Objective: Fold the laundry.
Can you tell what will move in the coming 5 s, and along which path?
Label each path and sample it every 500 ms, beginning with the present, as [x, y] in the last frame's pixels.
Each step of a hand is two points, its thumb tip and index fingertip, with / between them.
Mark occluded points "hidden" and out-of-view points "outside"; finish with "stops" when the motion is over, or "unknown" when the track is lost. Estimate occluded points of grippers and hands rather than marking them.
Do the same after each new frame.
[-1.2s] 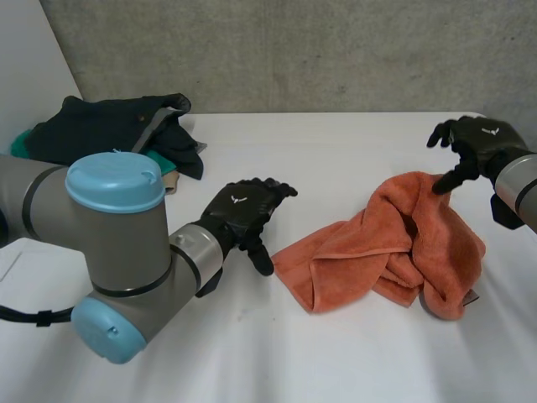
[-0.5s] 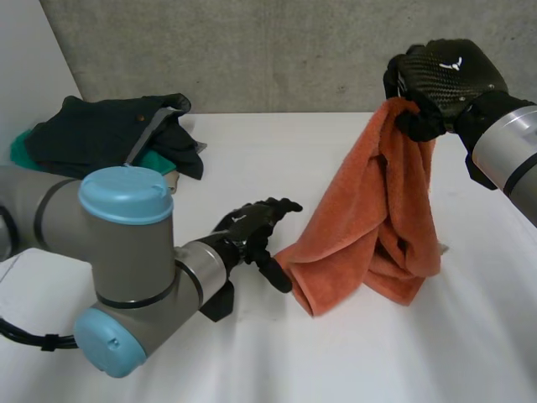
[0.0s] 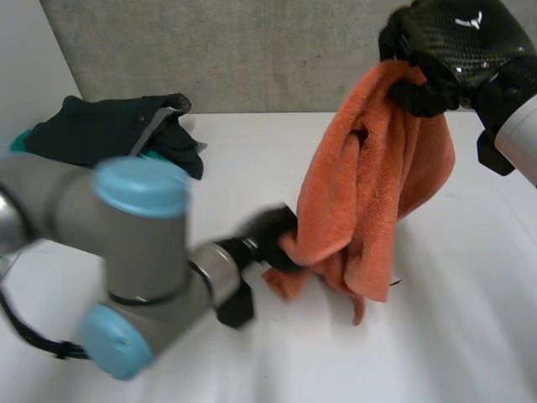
orange towel: [367, 185] [306, 254] [300, 255] [298, 256] [298, 251] [291, 55] [307, 128] [322, 237] [321, 236] [313, 236] [302, 236]
left black robot hand: [295, 268]/[309, 235] [223, 258]/[236, 233] [194, 295]/[206, 236] [192, 307]/[199, 272] [153, 240]/[161, 220] [131, 74]/[138, 53] [156, 137]/[165, 118] [180, 221]/[190, 202] [177, 214]/[188, 196] [171, 213]/[182, 194] [163, 212]/[175, 191]
right black robot hand: [392, 92]/[385, 60] [377, 200]/[356, 157] [388, 258]/[368, 181] [378, 281]/[365, 239] [463, 236]/[435, 211] [504, 56]/[492, 40] [482, 123]/[472, 93] [463, 218]/[440, 165] [438, 243]/[399, 210] [429, 252]/[385, 223] [428, 254]/[378, 223]

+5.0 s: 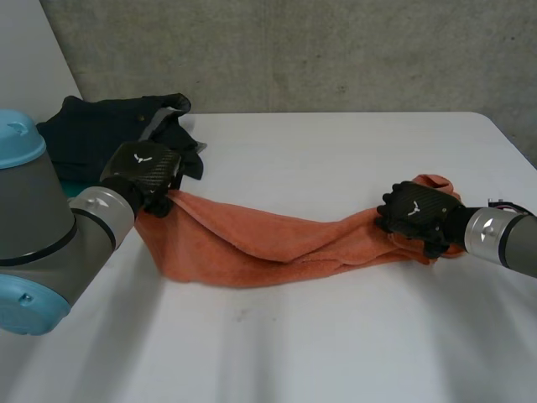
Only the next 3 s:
orange towel: [302, 236] [318, 197] [334, 158] [335, 130] [325, 185] [318, 232] [323, 38]
left black robot hand: [163, 212]/[175, 191] [159, 157]/[172, 135] [156, 102]/[170, 79] [153, 107]/[166, 82] [144, 195]/[167, 166] [130, 246]/[164, 213] [118, 28]/[124, 8]
right black robot hand: [428, 254]/[378, 223] outside outside [508, 89]/[502, 67] [517, 167]/[499, 143] [529, 270]/[495, 243] outside

